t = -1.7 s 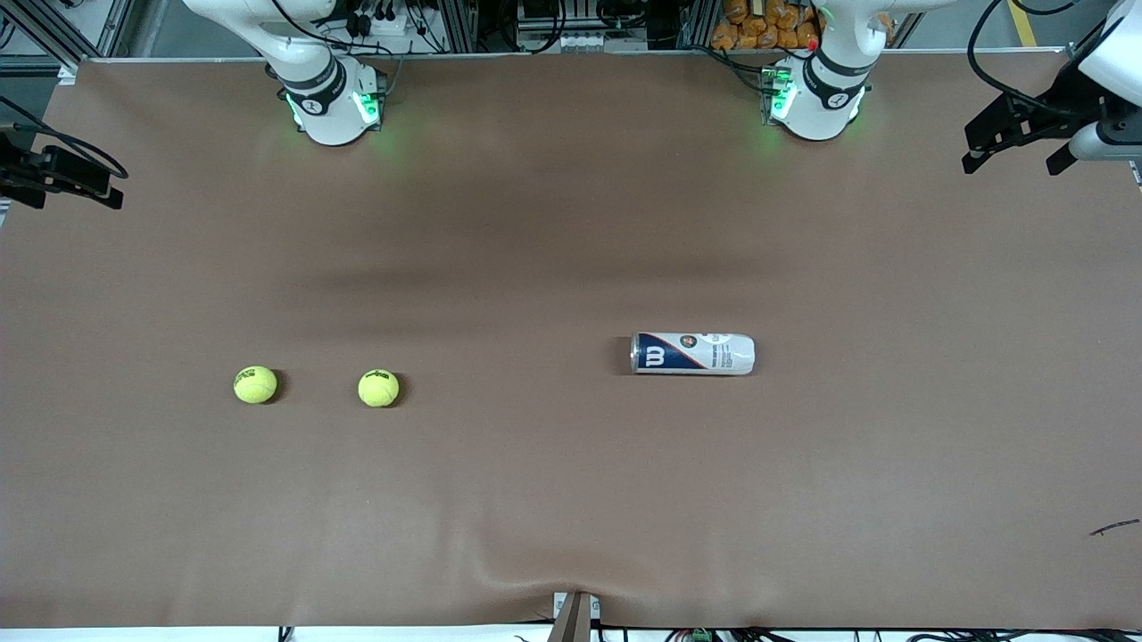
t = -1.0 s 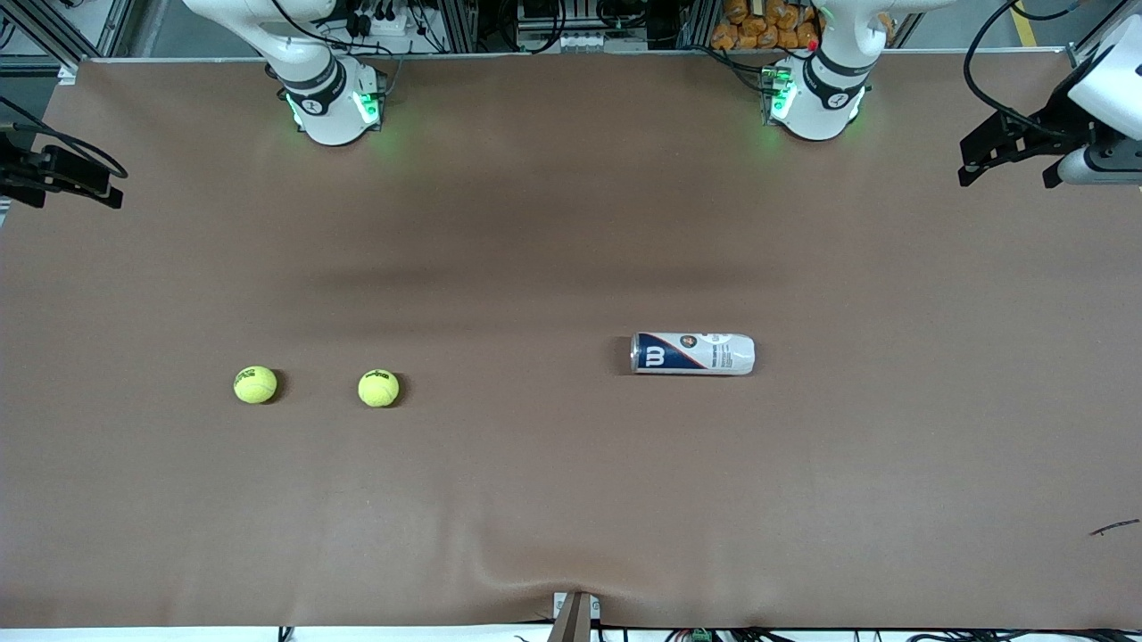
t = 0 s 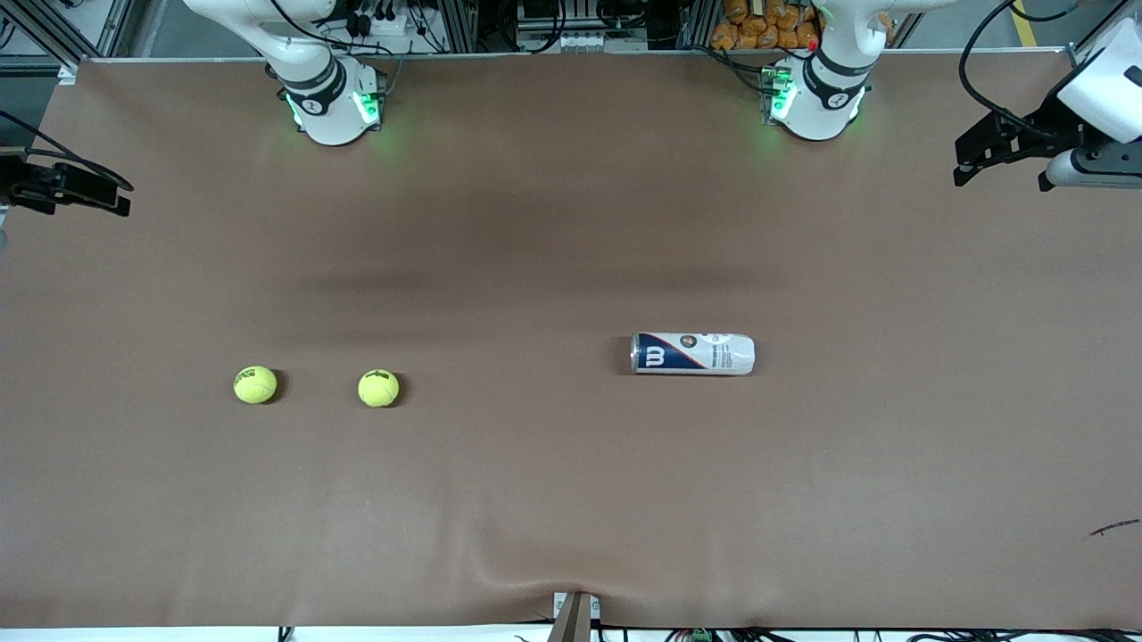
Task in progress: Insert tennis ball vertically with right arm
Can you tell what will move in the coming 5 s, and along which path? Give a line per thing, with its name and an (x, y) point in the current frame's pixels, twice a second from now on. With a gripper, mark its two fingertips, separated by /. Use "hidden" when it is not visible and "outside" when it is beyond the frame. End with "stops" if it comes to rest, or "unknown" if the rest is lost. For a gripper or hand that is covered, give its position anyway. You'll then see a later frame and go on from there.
yellow tennis ball: (255, 383) (255, 383) (255, 383) (255, 383) (255, 383) (255, 383) (255, 383) (255, 383) (255, 384) (249, 386) (233, 373)
robot's left gripper: (967, 179)/(1052, 181) (964, 185)/(1048, 186) (960, 189)/(1043, 192) (913, 213)/(991, 234) (824, 250)/(876, 291) (756, 270)/(784, 316) (738, 279)/(754, 327) (730, 287)/(740, 335) (726, 305)/(732, 353) (723, 312)/(727, 359) (718, 315)/(721, 362)
robot's right gripper: (58, 207)/(127, 209) (73, 213)/(139, 215) (82, 221)/(147, 223) (85, 234)/(149, 236) (127, 277)/(185, 280) (189, 352)/(240, 351) (215, 382)/(263, 380) (220, 387)/(268, 380) (232, 386)/(270, 380) (229, 391)/(262, 387) (218, 374)/(249, 369)

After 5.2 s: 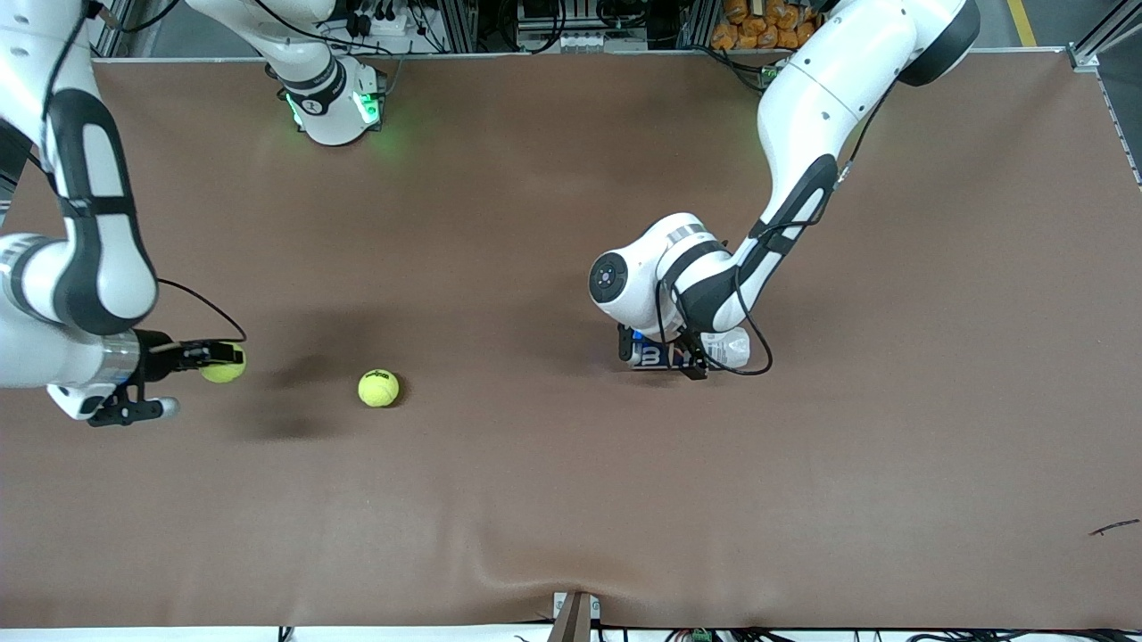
yellow tennis ball: (223, 362) (207, 333) (214, 307) (226, 303) (235, 300) (228, 300) (223, 300) (226, 301) (237, 306) (237, 321) (234, 338)
white and blue tennis ball can: (689, 350) (689, 347) (689, 346) (689, 346) (689, 346) (689, 347) (684, 348) (657, 350) (594, 351) (528, 349) (478, 347)
robot's left gripper: (714, 318)/(716, 364) (716, 320)/(718, 366) (717, 321)/(720, 366) (717, 320)/(721, 366) (717, 322)/(721, 364) (718, 325)/(721, 362) (714, 326)/(718, 363) (687, 324)/(692, 362) (621, 335)/(626, 374) (542, 352)/(552, 391) (481, 348)/(495, 386)
robot's right gripper: (207, 362)/(237, 357) (183, 337)/(215, 332) (203, 305)/(232, 306) (217, 299)/(243, 303) (225, 295)/(252, 301) (217, 294)/(242, 301) (213, 293)/(239, 301) (214, 293)/(239, 301) (225, 298)/(251, 305) (228, 307)/(254, 315) (223, 333)/(245, 346)

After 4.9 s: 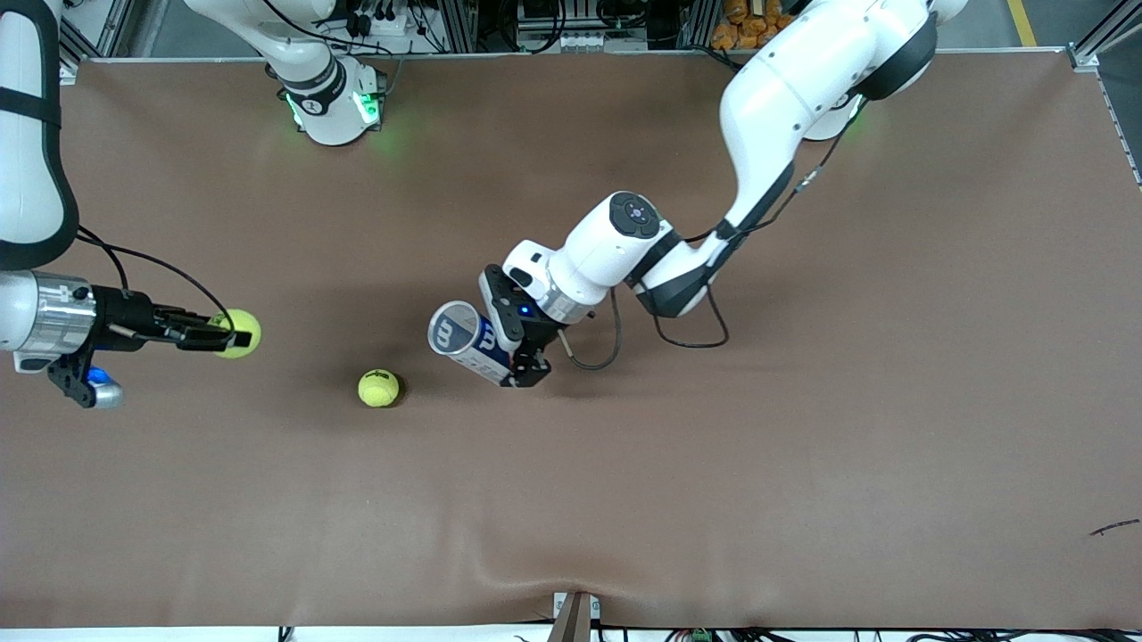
yellow tennis ball: (235, 333) (229, 351) (231, 357) (277, 355) (359, 354) (446, 355) (474, 349) (486, 349) (500, 367) stops
robot's right gripper: (225, 326)/(249, 338) (217, 346)/(238, 362) (219, 348)/(240, 365) (265, 344)/(285, 363) (362, 354)/(380, 378) (449, 344)/(466, 373) (473, 331)/(492, 359) (466, 326)/(491, 364) (435, 332)/(460, 374) (332, 362)/(367, 396) (324, 369)/(362, 394)

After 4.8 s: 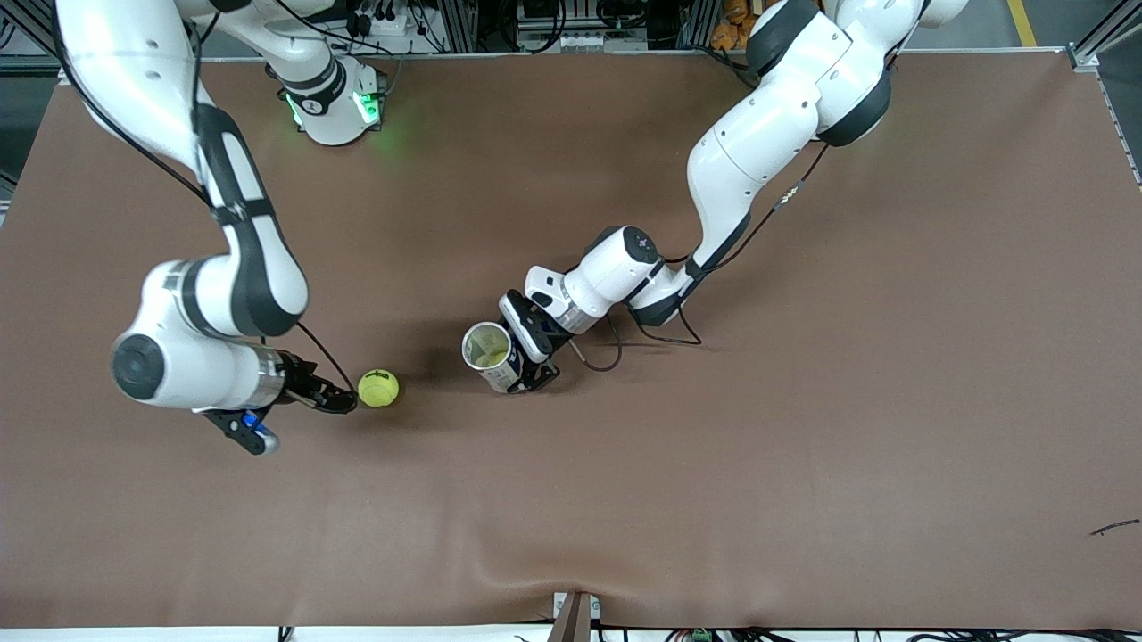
yellow tennis ball: (378, 387) (378, 387) (378, 387) (375, 388) (370, 388) (382, 379) (394, 369) (419, 359) (474, 349) (474, 352) (484, 347)
robot's right gripper: (313, 369)/(351, 396) (342, 372)/(380, 396) (355, 371)/(394, 394) (365, 372)/(394, 389) (358, 375)/(385, 390) (331, 370)/(360, 387) (359, 355)/(380, 379) (424, 339)/(438, 374) (482, 332)/(494, 369) (483, 328)/(494, 365) (489, 321)/(502, 362)

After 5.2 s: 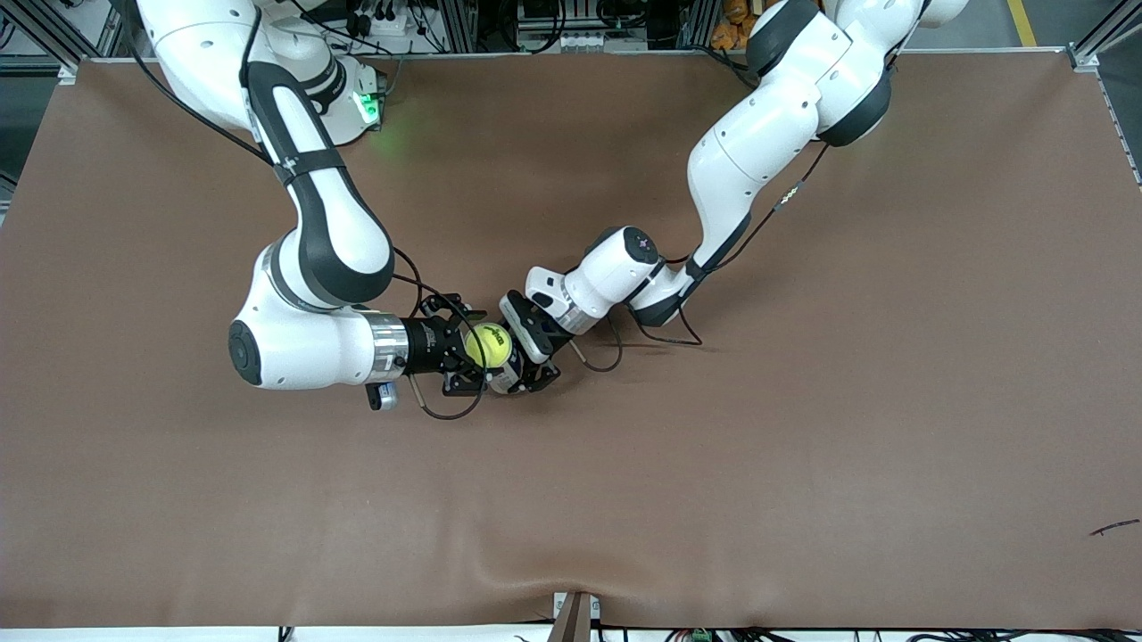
robot's left gripper: (494, 357)/(513, 390) (494, 359)/(514, 392) (494, 359)/(514, 392) (494, 359)/(514, 392) (494, 358)/(514, 391) (494, 358)/(514, 391) (494, 358)/(514, 391) (494, 354)/(517, 393) (502, 350)/(525, 389) (514, 347)/(537, 385) (544, 357)/(569, 395)
robot's right gripper: (485, 317)/(500, 367) (469, 321)/(484, 374) (409, 319)/(441, 362) (325, 341)/(368, 370) (258, 342)/(305, 355) (158, 306)/(210, 306) (99, 289)/(162, 280) (64, 256)/(132, 246) (34, 229)/(105, 230) stops

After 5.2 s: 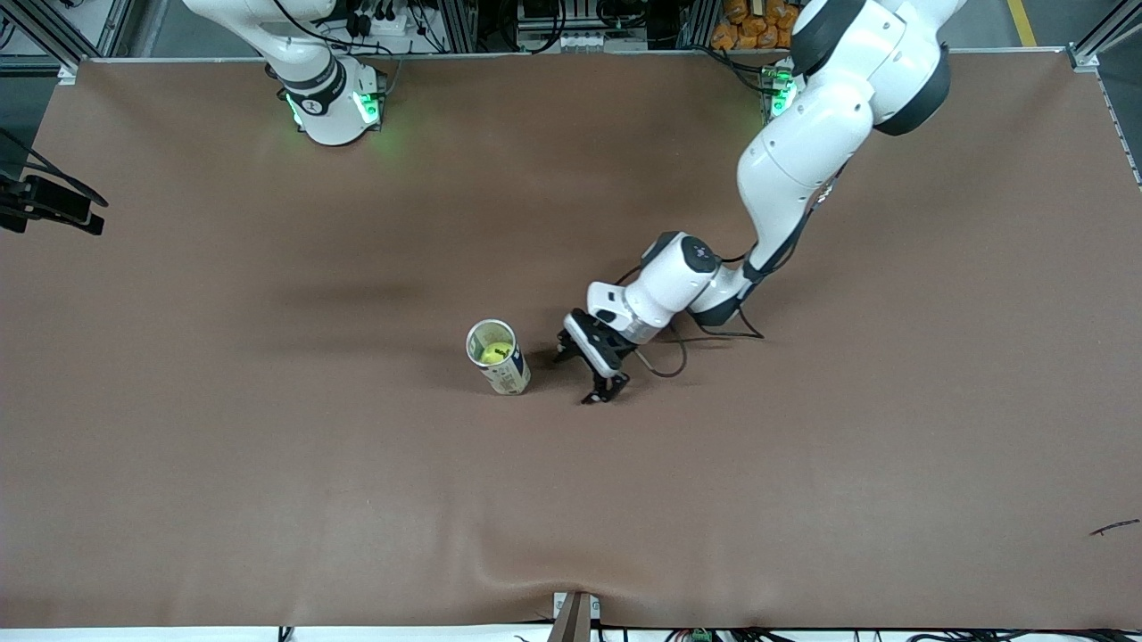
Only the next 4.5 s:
robot's left gripper: (563, 363)/(590, 400) (606, 387)/(638, 424) (644, 406)/(685, 442) (683, 414)/(734, 446) (711, 400)/(767, 428) (786, 347)/(852, 371) (894, 300)/(975, 316) (945, 235)/(1032, 244) (968, 184)/(1056, 186) (971, 178)/(1057, 173)

